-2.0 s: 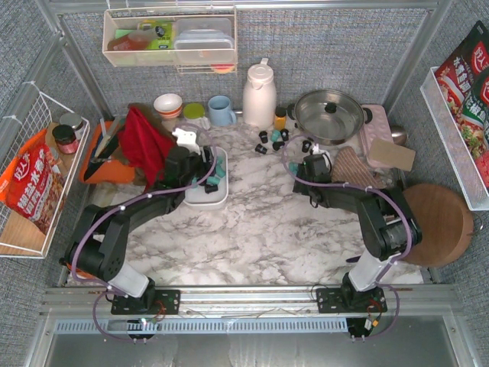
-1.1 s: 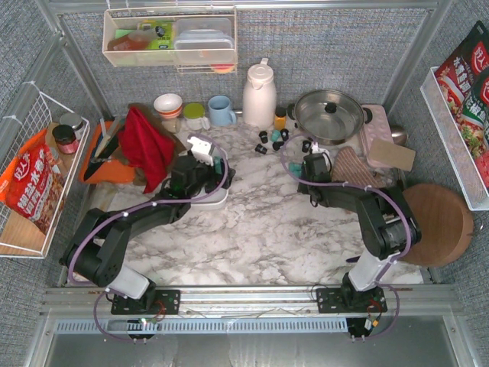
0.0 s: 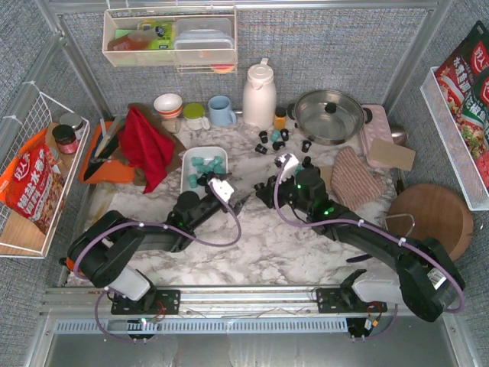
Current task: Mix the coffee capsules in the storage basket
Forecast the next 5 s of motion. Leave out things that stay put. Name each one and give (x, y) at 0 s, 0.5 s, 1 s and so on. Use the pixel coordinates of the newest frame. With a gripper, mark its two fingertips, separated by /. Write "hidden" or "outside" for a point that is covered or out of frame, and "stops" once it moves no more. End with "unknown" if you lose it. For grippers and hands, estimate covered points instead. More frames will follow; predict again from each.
black coffee capsule: (259, 187) (251, 190) (252, 189) (248, 188) hidden hidden hidden hidden hidden hidden (201, 199)
black coffee capsule: (318, 171) (318, 171) (318, 171) (318, 171) hidden hidden hidden (310, 171) (309, 170) (296, 171) (263, 181)
robot's left gripper: (232, 174)/(250, 194) (249, 177)/(263, 202) (254, 178)/(265, 198) (250, 180)/(258, 193) (210, 167)/(223, 173) (196, 192)/(209, 195) (188, 193)/(209, 194) (184, 185)/(207, 186) (186, 181)/(209, 183) (199, 179)/(221, 186) (238, 184)/(253, 208)
robot's right gripper: (257, 192)/(261, 189) (249, 196)/(253, 192) (250, 195)/(254, 191) (248, 194)/(257, 187) (263, 187)/(275, 181) (282, 180)/(299, 179) (297, 162)/(313, 166) (303, 160)/(314, 163) (306, 166)/(312, 167) (305, 164)/(310, 165) (266, 178)/(270, 177)

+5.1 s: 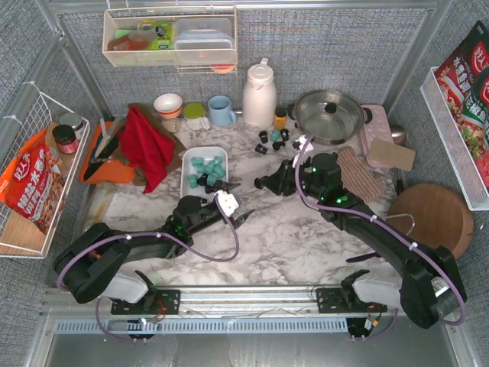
black coffee capsule: (259, 183) (248, 189) (245, 190) hidden hidden hidden hidden hidden hidden hidden hidden
robot's left gripper: (240, 185)/(255, 209) (247, 180)/(261, 204) (248, 182)/(257, 197) (244, 180)/(252, 190) (217, 164)/(228, 169) (194, 174)/(215, 176) (184, 171)/(210, 171) (185, 173)/(210, 173) (185, 174)/(211, 174) stops
robot's right gripper: (262, 180)/(266, 179) (251, 187)/(254, 185) (248, 188)/(251, 186) (247, 190)/(252, 185) (265, 173)/(276, 169) (285, 167)/(303, 165) (290, 172)/(307, 173) (288, 173)/(304, 175) (289, 167)/(307, 168) (291, 175)/(308, 171) (294, 175)/(303, 173)

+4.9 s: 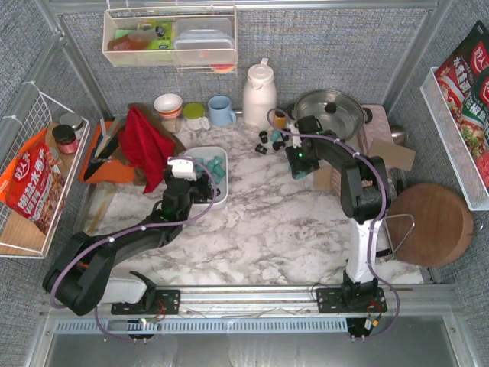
teal coffee capsule: (300, 174) (295, 171) (258, 186) (244, 192) (238, 196) (235, 194) (229, 190) hidden hidden hidden hidden
teal coffee capsule: hidden hidden hidden (294, 167) (294, 167) hidden (294, 167) hidden (294, 167) (290, 169) (275, 178)
robot's left gripper: (184, 177)/(209, 177) (197, 175)/(222, 180) (240, 184)/(255, 208) (242, 183)/(257, 209) (241, 187)/(250, 201) (238, 187)/(246, 197) (220, 172)/(231, 179) (199, 169)/(219, 174) (190, 167)/(216, 172) (189, 168)/(215, 173) (210, 170)/(232, 184)
robot's right gripper: (293, 176)/(304, 172) (290, 172)/(300, 170) (257, 187)/(264, 185) (240, 196)/(245, 190) (237, 199)/(241, 193) (237, 201)/(241, 193) (252, 181)/(266, 172) (283, 165)/(304, 164) (284, 166)/(303, 166) (286, 166)/(298, 167) (278, 170)/(288, 170)

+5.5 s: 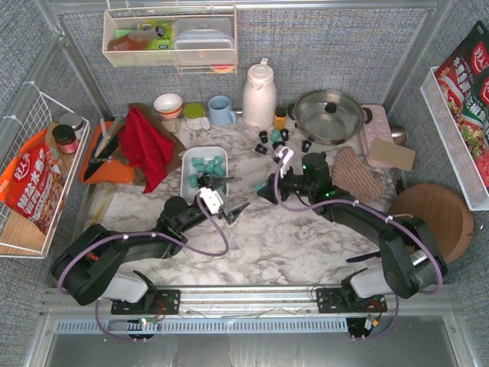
teal coffee capsule: (261, 188) (260, 198) (261, 194) (257, 194) (236, 190) (219, 187) (219, 187) (219, 187) (219, 187) (219, 187) hidden
black coffee capsule: hidden (306, 161) (306, 161) (306, 161) hidden hidden (306, 161) (306, 161) (306, 162) (297, 165) (282, 169)
robot's left gripper: (234, 179)/(249, 203) (239, 172)/(256, 185) (250, 183)/(262, 194) (261, 188)/(264, 191) (238, 172)/(241, 173) (207, 169)/(212, 169) (196, 168)/(216, 168) (195, 169)/(216, 169) (195, 170)/(215, 171) (195, 168)/(216, 169) (207, 166)/(229, 172)
robot's right gripper: (257, 192)/(263, 184) (256, 204)/(259, 191) (257, 200)/(260, 188) (257, 199)/(260, 187) (259, 193)/(272, 169) (299, 157)/(321, 157) (302, 153)/(317, 154) (302, 156)/(314, 158) (301, 159)/(311, 160) (301, 160)/(307, 160) (267, 181)/(270, 175)

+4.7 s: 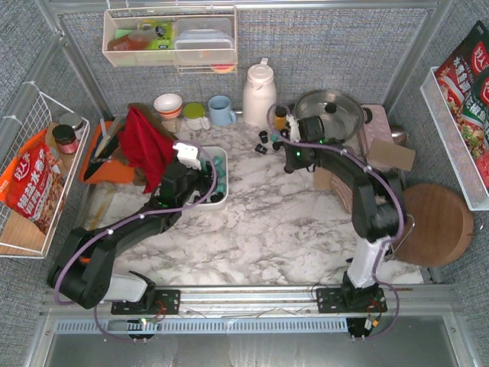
black coffee capsule: (289, 168) (276, 169) (263, 169) (254, 170) (253, 172) (252, 174) hidden hidden (219, 181) stops
robot's left gripper: (198, 168)/(219, 171) (213, 165)/(234, 171) (236, 172)/(253, 180) (243, 168)/(261, 177) (247, 171)/(260, 179) (248, 173)/(257, 178) (206, 164)/(217, 163) (204, 180)/(221, 178) (196, 173)/(219, 171) stops
robot's right gripper: (287, 167)/(292, 165) (262, 182)/(265, 175) (256, 179)/(259, 173) (255, 178)/(258, 172) (254, 180)/(256, 174) (253, 183)/(258, 171) (266, 155)/(280, 141) (300, 146)/(314, 148) (301, 147)/(311, 151) (302, 145)/(311, 149) (301, 152)/(307, 153)

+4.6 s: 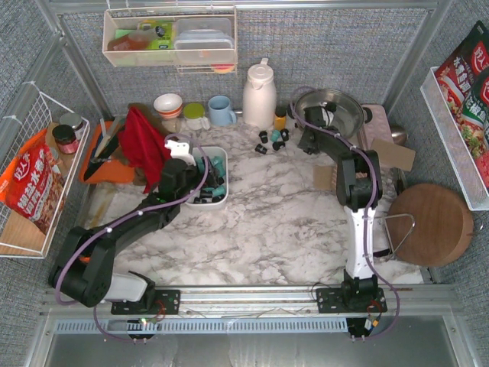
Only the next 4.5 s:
black coffee capsule: hidden hidden (267, 165) (254, 178) (248, 181) (246, 182) (243, 183) (230, 179) hidden hidden
robot's left gripper: (195, 171)/(218, 170) (195, 172)/(218, 172) (207, 169)/(228, 177) (229, 182)/(245, 203) (238, 174)/(254, 197) (241, 178)/(252, 193) (243, 180)/(251, 192) (230, 178)/(240, 188) (204, 166)/(217, 168) (196, 180)/(220, 178)
robot's right gripper: (304, 147)/(310, 149) (298, 154)/(304, 155) (266, 170)/(271, 169) (251, 187)/(255, 186) (245, 188)/(248, 188) (242, 188)/(245, 188) (240, 189)/(247, 188) (250, 177)/(269, 172) (274, 147)/(296, 145) (258, 149)/(267, 140)

